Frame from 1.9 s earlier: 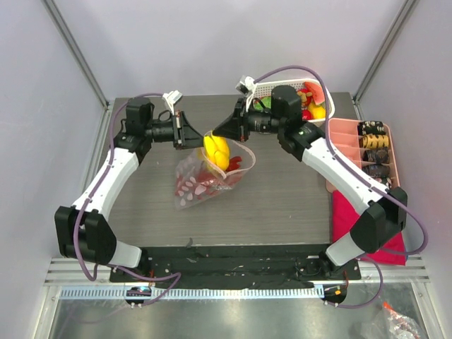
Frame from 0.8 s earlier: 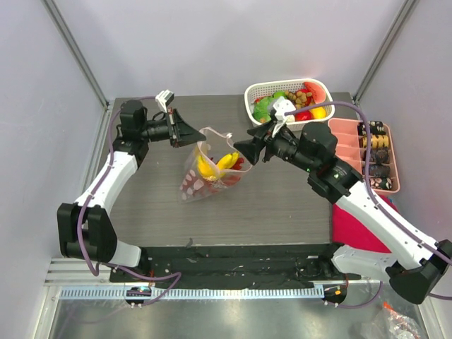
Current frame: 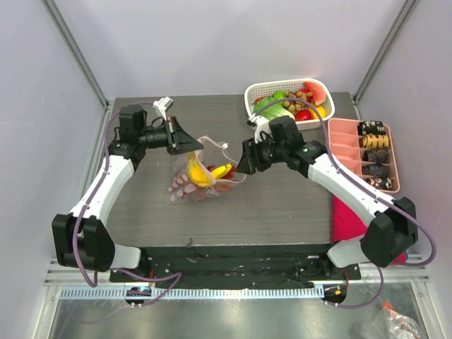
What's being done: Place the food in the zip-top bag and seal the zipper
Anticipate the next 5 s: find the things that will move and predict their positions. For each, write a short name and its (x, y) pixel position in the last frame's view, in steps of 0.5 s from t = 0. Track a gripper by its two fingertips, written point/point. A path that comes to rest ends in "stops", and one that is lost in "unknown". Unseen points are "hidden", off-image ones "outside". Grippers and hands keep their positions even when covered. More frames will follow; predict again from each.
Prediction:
clear zip-top bag: (205, 172) (208, 168) (206, 162) (199, 162) (196, 160) stops
yellow banana bunch: (207, 173) (199, 172) (193, 166) (181, 167) (178, 165) stops
red toy lobster: (210, 182) (216, 172) (216, 165) (209, 168) (207, 165) stops
tan longan bunch: (296, 102) (296, 101) (297, 98) hidden (296, 105) (296, 105) (295, 105) (292, 101) (292, 77) (284, 81) (249, 138)
round red tomato: (304, 96) (304, 96) (304, 96) hidden hidden (304, 98) hidden hidden (297, 102) stops
robot's left gripper: (203, 146)/(203, 146) (188, 139)/(188, 139) (187, 152)/(187, 152) (191, 141)/(191, 140) (192, 138)/(192, 138) stops
robot's right gripper: (238, 169)/(245, 165) (233, 152)/(233, 152) (235, 148)/(235, 148) (259, 107)/(274, 106) (276, 104)/(293, 97) (289, 96)/(306, 90) (287, 103)/(302, 100) (292, 100)/(297, 99) (296, 73)/(302, 72) (293, 77)/(298, 75) (256, 132)/(259, 127)

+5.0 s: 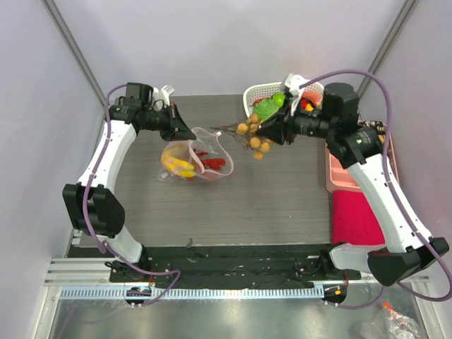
yellow banana bunch: (178, 164) (178, 164) (178, 164) (180, 164) (183, 164) (184, 164) (183, 162) (181, 160) (184, 162) (184, 163) (192, 178)
tan longan bunch: (251, 136) (231, 152) (215, 153) (208, 153) (207, 150) (207, 152) (205, 151) (204, 148) (212, 145) (214, 144) (208, 154)
robot's left gripper: (195, 137)/(195, 137) (196, 136)/(196, 136) (197, 137)/(197, 137) (200, 136)/(200, 136) (200, 133)/(200, 133) (200, 131)/(201, 131) (201, 133)/(201, 133) (196, 128)/(196, 127) (196, 127)/(196, 126) (196, 129)/(196, 129) (176, 137)/(176, 137)
robot's right gripper: (258, 130)/(261, 124) (237, 148)/(240, 144) (214, 145)/(218, 142) (206, 145)/(210, 143) (204, 149)/(209, 144) (204, 139)/(209, 135) (202, 146)/(207, 142) (211, 151)/(224, 135) (233, 145)/(243, 136) (234, 150)/(234, 150) (233, 131)/(233, 131)

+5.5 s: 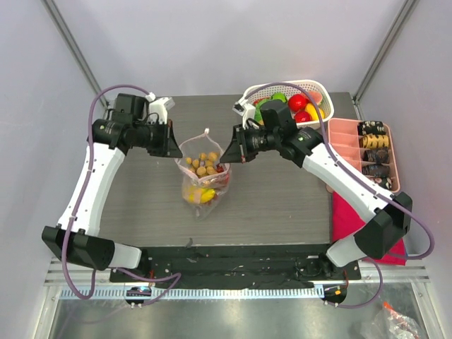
clear zip-top bag: (203, 173) (203, 166) (206, 158) (206, 163) (205, 171) (204, 178) (200, 183) (197, 185) (198, 185) (198, 182) (201, 177)
yellow banana bunch: (200, 194) (200, 187) (202, 179) (200, 184) (196, 192) (192, 196) (186, 194) (181, 193) stops
red toy lobster: (215, 178) (214, 176) (217, 166) (219, 169) (219, 176) (218, 183) (215, 193) (212, 196) (211, 194) (211, 189) (213, 182)
tan longan bunch: (203, 165) (203, 161) (207, 159) (207, 163) (206, 168) (205, 174) (204, 185) (202, 183) (199, 175) (199, 169) (204, 164)
robot's left gripper: (182, 155)/(182, 155) (179, 149)/(179, 149) (185, 141)/(185, 141) (185, 154)/(185, 154) (183, 152)/(183, 152) (187, 156)/(187, 156) (188, 156)/(188, 156) (189, 156)/(189, 156) (190, 155)/(190, 155) (191, 155)/(191, 155) (192, 149)/(192, 149)
robot's right gripper: (221, 160)/(221, 160) (223, 154)/(223, 154) (228, 138)/(228, 138) (223, 156)/(223, 156) (225, 163)/(225, 163) (225, 157)/(231, 149) (206, 169)/(209, 163) (200, 188)/(203, 177) (202, 180)/(208, 169) (201, 178)/(208, 164) (253, 103)/(269, 93)

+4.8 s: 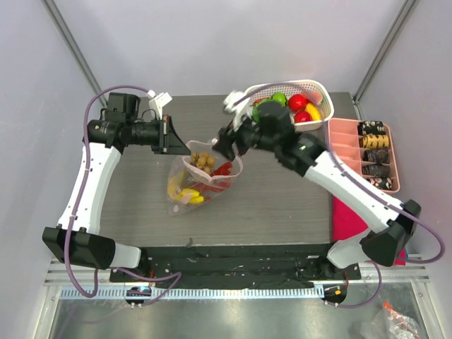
clear zip-top bag: (202, 177) (201, 177) (197, 179) (193, 180) (192, 180) (192, 179) (193, 178) (195, 177) (196, 175) stops
yellow banana bunch: (184, 191) (182, 191) (176, 191) (171, 190) (169, 189) (169, 189) (171, 189) (173, 189) (176, 187) stops
red toy lobster: (214, 180) (213, 184) (209, 186) (205, 187) (204, 188) (204, 187) (205, 184) (207, 184) stops
round red tomato: (297, 102) (297, 102) (297, 103) (297, 104) (296, 104) (298, 98) (298, 71) (239, 141) (215, 159) (214, 165) (217, 170)
robot's right gripper: (214, 146)/(225, 133) (290, 89)/(310, 84) (296, 99)/(313, 92) (292, 102)/(307, 97) (290, 104)/(305, 99) (294, 99)/(306, 95) (297, 70)/(312, 64) (233, 159)/(239, 143) (214, 169)/(221, 155) (207, 166)/(217, 148) (248, 116)/(264, 106)

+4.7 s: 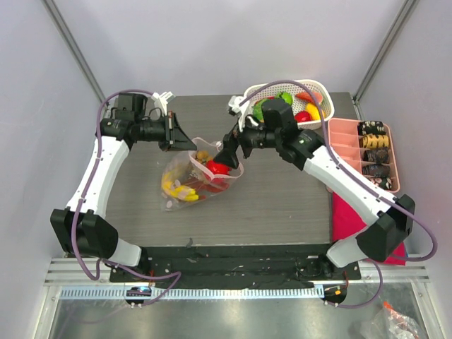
clear zip-top bag: (199, 175) (199, 175) (198, 176) (194, 178) (192, 177) (194, 175) (196, 174) (198, 171) (202, 167) (207, 164) (209, 162)
yellow banana bunch: (179, 189) (179, 189) (176, 188) (170, 187) (168, 186) (170, 185) (174, 185) (178, 182) (185, 180) (191, 177) (193, 178)
red toy lobster: (210, 183) (210, 183) (208, 184) (205, 186) (203, 185) (204, 182) (208, 181) (211, 177) (216, 176) (220, 175) (222, 175)
tan longan bunch: (203, 159) (203, 159) (202, 160) (199, 163) (198, 163) (198, 158) (200, 158) (199, 157) (202, 155) (206, 152) (208, 150)
round red tomato: (217, 169) (217, 170) (215, 172) (212, 176) (210, 176) (211, 171) (213, 170) (216, 167) stops
small green toy watermelon: (284, 100) (284, 100) (284, 101) (285, 102) (284, 100) (289, 76) (225, 147) (207, 154) (212, 156) (219, 159) (225, 159)
robot's left gripper: (197, 147)/(197, 147) (197, 147)/(197, 147) (196, 148)/(197, 148) (195, 153)/(195, 153) (195, 153)/(195, 153) (195, 148)/(195, 148) (196, 147)/(196, 147) (198, 144)/(198, 144) (199, 142)/(199, 142) (199, 137)/(199, 137) (199, 133)/(199, 133)
robot's right gripper: (215, 159)/(226, 139) (275, 101)/(294, 95) (282, 95)/(301, 96) (277, 101)/(295, 102) (277, 103)/(293, 104) (284, 82)/(301, 77) (222, 162)/(230, 143) (208, 167)/(219, 151) (199, 161)/(211, 147) (199, 161)/(213, 145) (204, 161)/(218, 143)

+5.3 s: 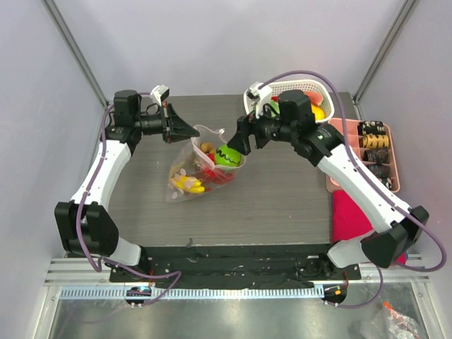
clear zip-top bag: (206, 166) (208, 162) (207, 166) (215, 167) (214, 185) (219, 181) (221, 178) (221, 178) (220, 181) stops
yellow banana bunch: (186, 183) (191, 178) (189, 182) (215, 190) (216, 214) (218, 210) (220, 204) stops
red toy lobster: (217, 177) (219, 175) (218, 179) (225, 177) (225, 182) (231, 175) (232, 169) (230, 170) (226, 173) (224, 176) (224, 178)
tan longan bunch: (208, 150) (209, 147) (209, 150) (215, 162) (209, 182) (205, 181) (204, 177) (203, 179) (202, 182) stops
round red tomato: (212, 164) (213, 164) (206, 170) (211, 174) (205, 197) (215, 201) (219, 197) (220, 197) (218, 199) stops
small green toy watermelon: (227, 157) (227, 158) (224, 159) (224, 153) (213, 177) (216, 180) (217, 177) (216, 179) (212, 181) stops
robot's left gripper: (199, 133)/(199, 133) (199, 133)/(199, 133) (199, 134)/(199, 134) (188, 143)/(188, 143) (197, 178)/(197, 178) (190, 166)/(196, 170) (176, 156)/(184, 170) (188, 151)/(192, 163) (206, 155)/(207, 163) (207, 162)/(209, 171) (207, 159)/(209, 170)
robot's right gripper: (228, 145)/(243, 132) (246, 156)/(252, 152) (238, 161)/(240, 160) (237, 154)/(237, 154) (225, 166)/(225, 166) (225, 150)/(225, 150) (224, 146)/(224, 146) (220, 148)/(220, 148) (213, 152)/(213, 152) (209, 153)/(209, 153) (207, 154)/(207, 154)

